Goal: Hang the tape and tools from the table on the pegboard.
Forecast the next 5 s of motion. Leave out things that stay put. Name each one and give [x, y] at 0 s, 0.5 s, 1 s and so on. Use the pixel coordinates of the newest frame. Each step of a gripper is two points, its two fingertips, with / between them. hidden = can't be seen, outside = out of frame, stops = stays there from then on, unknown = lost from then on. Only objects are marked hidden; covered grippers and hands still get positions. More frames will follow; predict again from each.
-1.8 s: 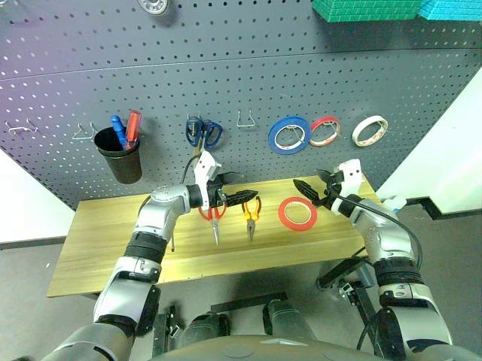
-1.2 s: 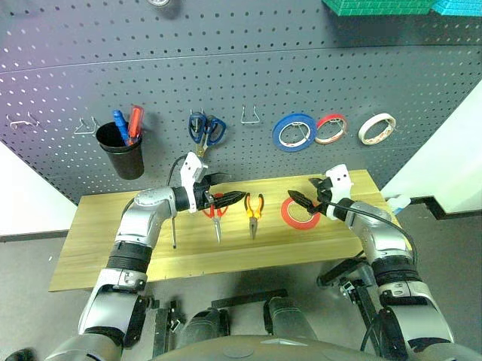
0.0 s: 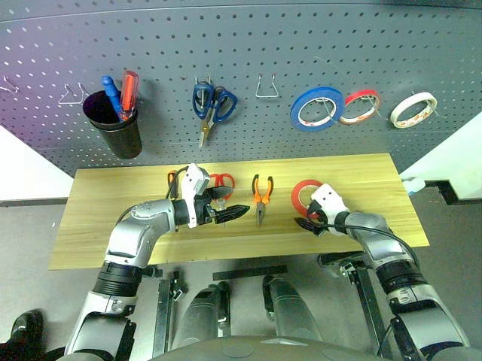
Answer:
orange-red tape roll: [310, 199] [311, 199] [311, 199] [312, 199] [315, 194] [331, 192] [362, 178] [381, 152] [378, 134] [368, 123] [368, 120]
left gripper: [234, 189]/[250, 208] [227, 189]/[240, 215] [225, 188]/[237, 217] [224, 187]/[237, 216] [224, 181]/[237, 211] [224, 169]/[238, 199] [229, 167]/[242, 197] [233, 165]/[246, 195] [233, 165]/[246, 195] [231, 167]/[243, 197] [229, 169]/[241, 199]
right gripper: [294, 219]/[308, 208] [294, 221]/[307, 208] [296, 220]/[308, 207] [303, 216]/[309, 209] [305, 210]/[311, 204] [315, 202]/[323, 198] [343, 184]/[353, 181] [359, 158]/[371, 156] [356, 141]/[368, 139] [346, 133]/[356, 129] [323, 159]/[344, 149]

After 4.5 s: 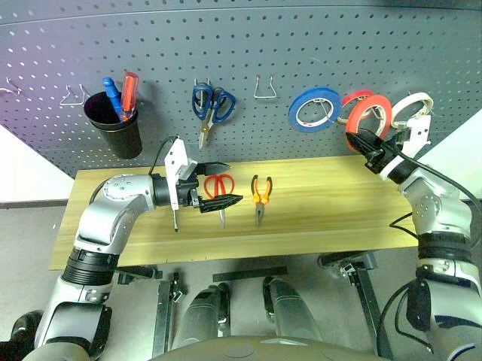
left gripper: [231, 167]/[243, 197] [229, 169]/[241, 199] [219, 169]/[233, 199] [208, 169]/[221, 198] [195, 171]/[210, 199] [192, 174]/[208, 202] [194, 176]/[211, 204] stops
right gripper: [346, 133]/[356, 129] [323, 159]/[344, 149] [302, 175]/[324, 165] [284, 179]/[306, 171] [261, 182]/[286, 175] [257, 187]/[279, 181] [255, 190]/[278, 186] [252, 194]/[275, 192] [250, 199]/[272, 196] [252, 201]/[268, 198] [256, 202]/[265, 200]

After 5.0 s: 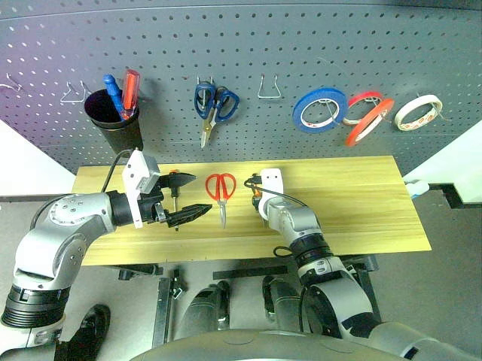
orange-red tape roll: [370, 123] [370, 122] [373, 122] [375, 122] [374, 123] [369, 126] [362, 131] [360, 132] [358, 132] stops
orange and black pliers: [262, 198] [265, 194] [271, 196] [275, 191] [285, 155] [295, 102] [295, 60] [280, 53] [276, 55] [272, 57] [270, 64]
left gripper: [197, 178]/[213, 205] [197, 177]/[213, 205] [196, 177]/[213, 204] [192, 170]/[208, 197] [190, 160]/[207, 187] [191, 150]/[210, 176] [192, 144]/[212, 169] [192, 145]/[213, 171] [193, 148]/[214, 174] [195, 151]/[216, 178] [193, 154]/[214, 180]
right gripper: [256, 202]/[265, 200] [259, 200]/[269, 197] [263, 202]/[275, 197] [267, 196]/[282, 191] [275, 161]/[293, 156] [284, 111]/[303, 106] [281, 70]/[302, 65] [267, 63]/[289, 58] [262, 63]/[285, 58] [258, 64]/[280, 59] [255, 70]/[279, 64]

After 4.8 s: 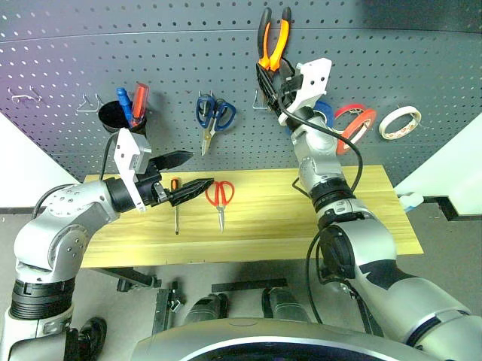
orange-red tape roll: [355, 132] [355, 132] [355, 133] [355, 134] [357, 134] [361, 135] [366, 133] [367, 129] [367, 125] [368, 121] [370, 117]
orange and black pliers: [270, 58] [269, 73] [267, 89] [266, 98] [268, 98] [271, 97] [275, 94] [275, 89] [273, 85] [271, 79] [272, 75]
black and orange screwdriver: [175, 202] [176, 203] [176, 203] [177, 204] [177, 204] [179, 203] [179, 202] [177, 200] [174, 198] [172, 196] [171, 193]
left gripper: [194, 153]/[215, 180] [192, 155]/[213, 181] [191, 156]/[212, 181] [191, 156]/[212, 182] [192, 156]/[213, 182] [195, 159]/[216, 182] [199, 171]/[221, 189] [206, 188]/[232, 202] [209, 198]/[236, 209] [209, 198]/[230, 204] [210, 199]/[229, 202]
right gripper: [256, 64]/[279, 59] [252, 79]/[281, 72] [249, 95]/[283, 85] [251, 97]/[288, 85] [267, 72]/[304, 60] [286, 103]/[314, 82] [300, 184]/[309, 150] [304, 197]/[309, 160] [308, 207]/[310, 169] stops

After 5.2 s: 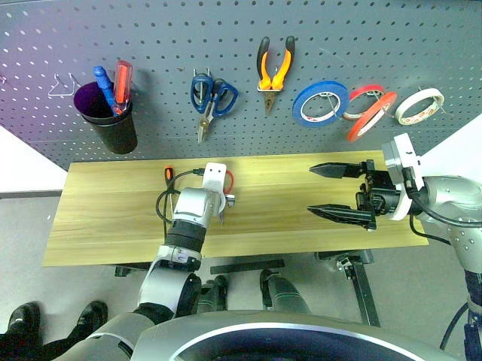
red-handled scissors: [220, 191] [220, 191] [218, 191] [218, 192] [217, 192] [230, 177] [219, 163] [208, 149] [206, 129] [209, 117] [209, 114]
left gripper: [212, 199]/[230, 202] [217, 201]/[224, 202] [216, 201]/[221, 202] [214, 202]/[219, 204] [210, 200]/[214, 203] [219, 186]/[224, 189] [208, 171]/[212, 175] [196, 158]/[200, 162] [194, 140]/[199, 144] [198, 130]/[203, 133] [188, 129]/[218, 149]
right gripper: [307, 208]/[309, 169] [307, 207]/[310, 169] [311, 200]/[315, 162] [315, 193]/[319, 157] [318, 186]/[323, 150] [321, 180]/[326, 144] [331, 182]/[334, 147] [344, 185]/[343, 146] [346, 186]/[342, 145] [343, 186]/[340, 143] [340, 190]/[337, 147]

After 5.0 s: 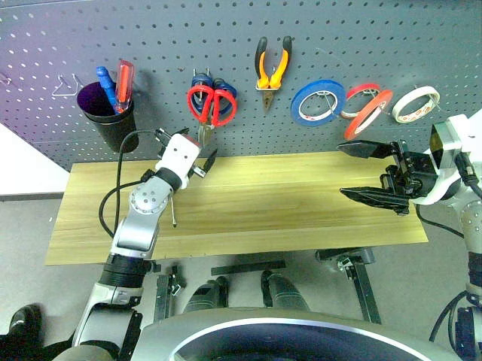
orange-red tape roll: [368, 115] [370, 116] [368, 116] [368, 114] [377, 109] [377, 108] [377, 108] [381, 109] [386, 112] [381, 117] [380, 126]
orange and black pliers: [270, 73] [272, 74] [272, 74] [272, 72] [276, 65] [276, 62] [276, 62] [280, 62] [286, 64] [284, 73] [285, 84]
red-handled scissors: [209, 114] [211, 114] [208, 112] [207, 111] [210, 105] [209, 104] [207, 104] [209, 105] [215, 103] [218, 109] [224, 117]
black and orange screwdriver: [172, 193] [174, 193] [173, 193] [172, 192] [171, 188] [170, 188] [169, 190] [171, 220] [177, 196] [184, 170] [160, 131]
left gripper: [188, 129]/[218, 149] [161, 172]/[198, 183] [124, 174]/[166, 175] [138, 182]/[172, 182] [154, 186]/[182, 187] [160, 188]/[178, 189] [165, 188]/[172, 189] [167, 214]/[175, 216] [175, 193]/[182, 196] [183, 169]/[191, 173] [158, 135]/[166, 138]
right gripper: [340, 190]/[337, 147] [332, 193]/[328, 151] [327, 199]/[322, 158] [327, 207]/[321, 165] [326, 215]/[319, 171] [328, 214]/[322, 171] [329, 212]/[324, 169] [333, 204]/[328, 161] [334, 197]/[331, 156] [334, 190]/[333, 147] [338, 183]/[338, 141]

